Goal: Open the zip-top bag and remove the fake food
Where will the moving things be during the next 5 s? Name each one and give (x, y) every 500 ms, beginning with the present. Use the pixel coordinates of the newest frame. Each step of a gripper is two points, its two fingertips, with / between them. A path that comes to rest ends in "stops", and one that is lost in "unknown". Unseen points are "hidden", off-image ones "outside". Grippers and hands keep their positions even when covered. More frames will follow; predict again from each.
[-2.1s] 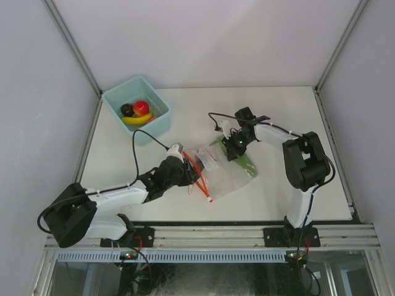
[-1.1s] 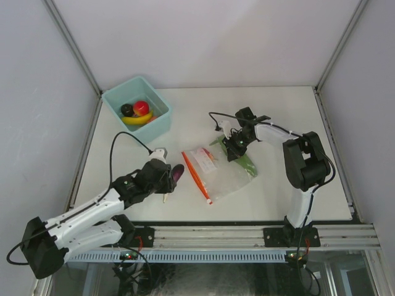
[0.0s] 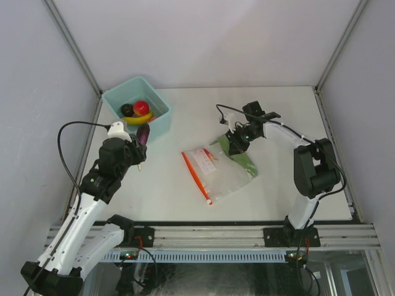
purple toy eggplant: (142, 142) (138, 135) (135, 128) (131, 122) (127, 110) (130, 103) (138, 104) (145, 105) (152, 106) stops
robot's left gripper: (137, 148)/(144, 147) (134, 140)/(140, 138) (133, 136)/(138, 133) (129, 129)/(135, 126) (126, 119)/(131, 115) (120, 100)/(126, 96) (127, 95)/(133, 93) (135, 96)/(146, 91) (137, 90)/(151, 84) (149, 97)/(162, 94) (153, 121)/(161, 120)
robot's right gripper: (229, 154)/(230, 153) (229, 151)/(230, 150) (230, 151)/(230, 150) (230, 151)/(230, 150) (230, 152)/(231, 151) (230, 152)/(231, 151) (230, 152)/(231, 151) (231, 152)/(231, 151) (232, 151)/(232, 150) (231, 148)/(231, 147) (229, 144)/(229, 140)

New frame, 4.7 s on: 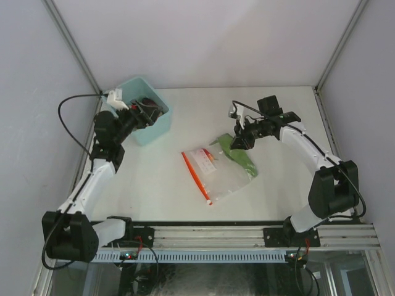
clear zip-top bag with orange zipper: (218, 168) (218, 168) (218, 168) (218, 168) (219, 169) (220, 170) (220, 171) (219, 174) (218, 175) stops
red-orange toy pear: (205, 155) (205, 155) (205, 155) (205, 155) (203, 158) (200, 163) (197, 168) (197, 175) (196, 183) (196, 185) (196, 187)
green toy leafy vegetable: (236, 155) (236, 155) (236, 155) (236, 155) (236, 155) (235, 156) (235, 157) (232, 160) stops
robot's left gripper: (151, 109)/(161, 107) (153, 132)/(161, 132) (163, 158)/(165, 158) (181, 174)/(182, 174) (193, 170)/(194, 170) (192, 166)/(199, 165) (193, 167)/(202, 167) (194, 170)/(204, 172) (195, 171)/(204, 173) (190, 175)/(201, 176) (188, 179)/(200, 180)
robot's right gripper: (230, 147)/(231, 146) (225, 151)/(223, 136) (212, 154)/(205, 142) (214, 153)/(208, 145) (211, 154)/(207, 149) (207, 160)/(204, 158) (204, 163)/(204, 163) (201, 169)/(201, 169) (201, 174)/(200, 173) (203, 172)/(201, 169) (205, 173)/(203, 169)

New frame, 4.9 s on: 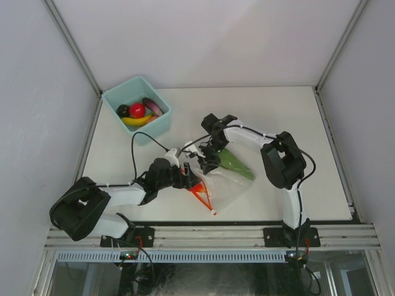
red-orange toy pear: (196, 187) (196, 187) (195, 188) (189, 191) (183, 188) (170, 170) (158, 153) (150, 137) (142, 122) (137, 113) (138, 114)
robot's left gripper: (188, 179)/(200, 180) (191, 180)/(202, 181) (190, 180)/(199, 181) (186, 183)/(195, 184) (177, 184)/(187, 185) (165, 170)/(175, 170) (144, 139)/(154, 136) (129, 118)/(139, 114) (125, 108)/(136, 104) (126, 108)/(137, 104) (128, 110)/(139, 107)
robot's right gripper: (205, 173)/(203, 170) (209, 175)/(207, 170) (211, 177)/(209, 173) (211, 173)/(210, 169) (215, 165)/(216, 162) (215, 161)/(216, 158) (216, 157)/(217, 154) stops

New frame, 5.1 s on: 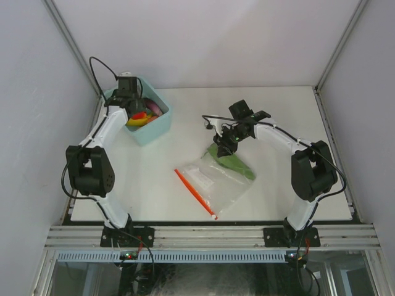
red-orange toy pear: (138, 115) (139, 124) stops
robot's left gripper: (129, 111)/(140, 108) (124, 112)/(143, 106) (132, 104)/(150, 97) (166, 126)/(179, 125) (180, 153)/(192, 156) (182, 170)/(188, 170) (181, 184)/(182, 184) (187, 189)/(187, 189) (193, 187)/(194, 187) (199, 175)/(201, 174) (198, 177)/(199, 176)
robot's right gripper: (218, 156)/(219, 152) (220, 153)/(220, 150) (228, 144)/(229, 140) (237, 138)/(239, 133) (242, 149)/(245, 139) (239, 155)/(241, 147) (232, 158)/(234, 150) (234, 157)/(236, 152) (235, 157)/(237, 153) stops

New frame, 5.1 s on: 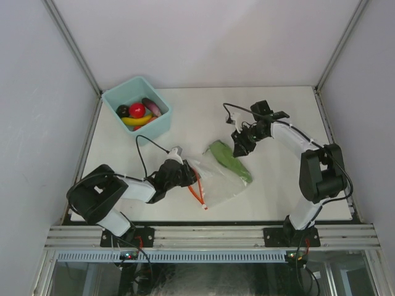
robot's left gripper: (198, 176)/(200, 176) (205, 172)/(207, 172) (213, 167)/(215, 167) (214, 166)/(214, 166) (213, 164)/(213, 164) (210, 169)/(210, 169) (210, 169)/(212, 168) (212, 168)/(215, 167) (213, 166)/(216, 164) (201, 169)/(207, 167) (198, 168)/(203, 165)
robot's right gripper: (233, 156)/(235, 153) (218, 171)/(219, 162) (212, 174)/(213, 165) (216, 176)/(217, 168) (218, 176)/(220, 172) (218, 169)/(218, 169) (220, 156)/(220, 156) (237, 150)/(244, 144) (236, 152)/(236, 152) (240, 144)/(240, 144) (237, 144)/(237, 144)

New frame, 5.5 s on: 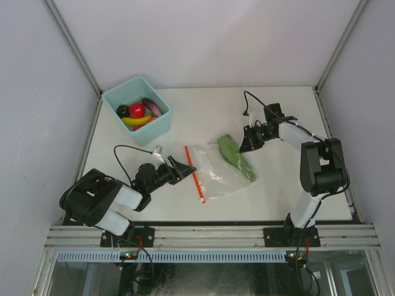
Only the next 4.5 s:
clear zip-top bag with orange zipper: (218, 168) (218, 167) (218, 165) (218, 162) (214, 160) (217, 161) (216, 162) (216, 162) (217, 162) (222, 162)
green toy leafy vegetable: (235, 157) (234, 157) (233, 154) (231, 152) (214, 166) (214, 166) (214, 166) (214, 166) (215, 166) (220, 166)
robot's left gripper: (190, 172)/(196, 168) (187, 170)/(195, 167) (198, 165)/(198, 165) (197, 161)/(197, 161) (193, 159)/(193, 159) (194, 162)/(197, 161) (175, 157)/(184, 159) (174, 171)/(184, 176) (182, 164)/(193, 174) (198, 156)/(208, 171)
robot's right gripper: (239, 152)/(239, 152) (238, 150)/(239, 150) (239, 149)/(241, 149) (239, 143)/(239, 143) (238, 141)/(238, 141) (243, 146)/(245, 145) (242, 142)/(246, 136) (234, 151)/(236, 142) (233, 152)/(234, 143) (235, 147)/(239, 142)

